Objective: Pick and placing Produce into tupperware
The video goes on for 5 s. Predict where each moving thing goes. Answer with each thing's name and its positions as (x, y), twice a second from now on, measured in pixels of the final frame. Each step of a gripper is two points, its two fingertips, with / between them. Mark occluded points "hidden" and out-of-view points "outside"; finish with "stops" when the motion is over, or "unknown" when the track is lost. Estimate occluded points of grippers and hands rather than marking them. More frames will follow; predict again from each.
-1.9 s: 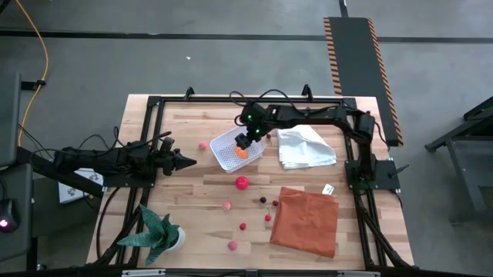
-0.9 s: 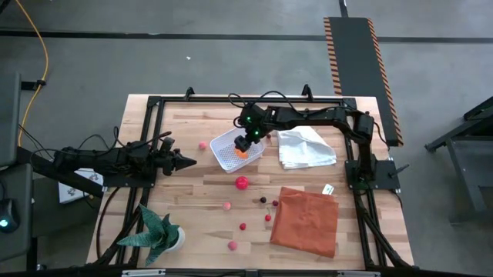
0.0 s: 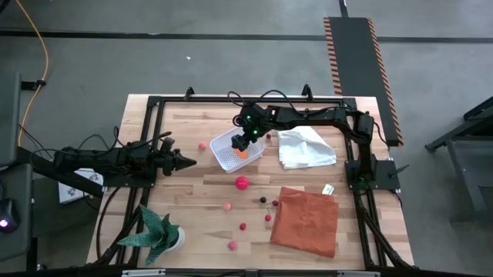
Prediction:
robot's left gripper: (196, 163)/(196, 163) (196, 164)/(196, 164) (196, 164)/(196, 164) (196, 164)/(196, 164) (196, 165)/(196, 165) (196, 167)/(196, 167) (196, 163)/(196, 163) (181, 153)/(181, 153) (184, 152)/(184, 152) (188, 136)/(188, 136) (190, 133)/(190, 133)
robot's right gripper: (232, 147)/(238, 142) (232, 147)/(238, 142) (230, 145)/(237, 140) (237, 146)/(241, 142) (245, 152)/(247, 148) (255, 166)/(256, 161) (254, 166)/(257, 162) (259, 161)/(262, 156) (269, 148)/(271, 143) (275, 127)/(278, 122) (282, 111)/(284, 107)

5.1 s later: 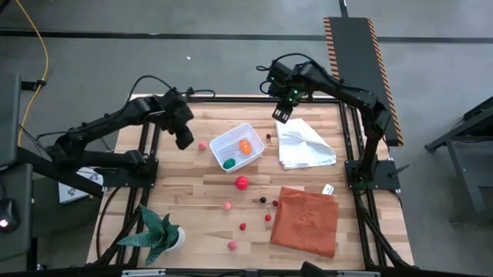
robot's left gripper: (191, 134)/(192, 135) (194, 129)/(195, 137) (196, 133)/(197, 140) (199, 133)/(199, 140) (198, 137)/(199, 144) (198, 139)/(200, 145) (201, 137)/(203, 144) (203, 137)/(205, 144) (202, 139)/(204, 145) stops

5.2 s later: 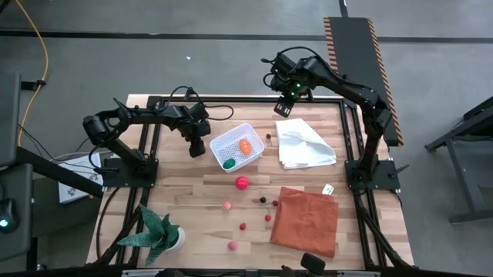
robot's left gripper: (200, 142)/(202, 148) (202, 141)/(204, 147) (202, 141)/(203, 147) (202, 142)/(203, 146) (200, 143)/(202, 147) (200, 139)/(202, 143) (196, 141)/(197, 146) (200, 135)/(201, 139) (203, 132)/(205, 136) (219, 140)/(219, 144) (231, 144)/(231, 150)

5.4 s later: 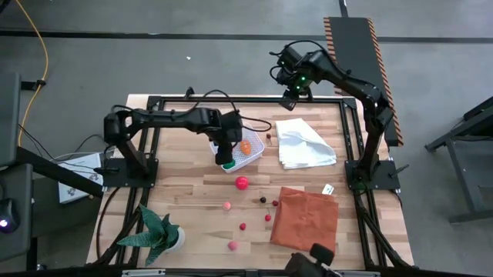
robot's left gripper: (230, 146)/(231, 151) (230, 145)/(231, 151) (228, 143)/(229, 152) (222, 146)/(223, 150) (216, 148)/(216, 149) (207, 167)/(207, 168) (194, 167)/(194, 167) (180, 161)/(180, 161) (174, 161)/(173, 161) stops
robot's right gripper: (288, 100)/(290, 96) (292, 100)/(295, 96) (293, 100)/(295, 96) (295, 101)/(297, 97) (290, 110)/(292, 106) (283, 129)/(285, 124) (276, 150)/(279, 144) (272, 175)/(275, 170) (270, 189)/(275, 185) (273, 194)/(278, 191) (265, 198)/(269, 195)

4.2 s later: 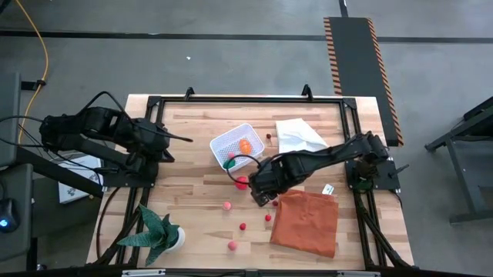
robot's right gripper: (270, 192)/(275, 188) (268, 198)/(273, 195) (264, 195)/(268, 192) (271, 188)/(276, 184) (272, 189)/(277, 187) (268, 193)/(273, 191) (262, 198)/(267, 196) (263, 200)/(267, 198) (260, 202)/(264, 200) stops

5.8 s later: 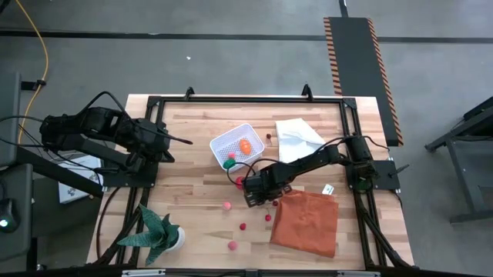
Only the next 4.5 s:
robot's left gripper: (174, 161)/(174, 161) (174, 161)/(174, 161) (174, 161)/(174, 161) (174, 161)/(174, 161) (174, 161)/(174, 161) (174, 161)/(174, 161) (174, 161)/(174, 161) (174, 161)/(174, 161) (178, 160)/(178, 160) (187, 158)/(187, 158)
robot's right gripper: (260, 202)/(269, 199) (259, 200)/(266, 197) (258, 200)/(266, 197) (259, 200)/(266, 197) (260, 199)/(266, 197) (260, 199)/(265, 197) (258, 199)/(263, 197) (248, 189)/(252, 187) (239, 164)/(243, 162) (242, 145)/(245, 143)

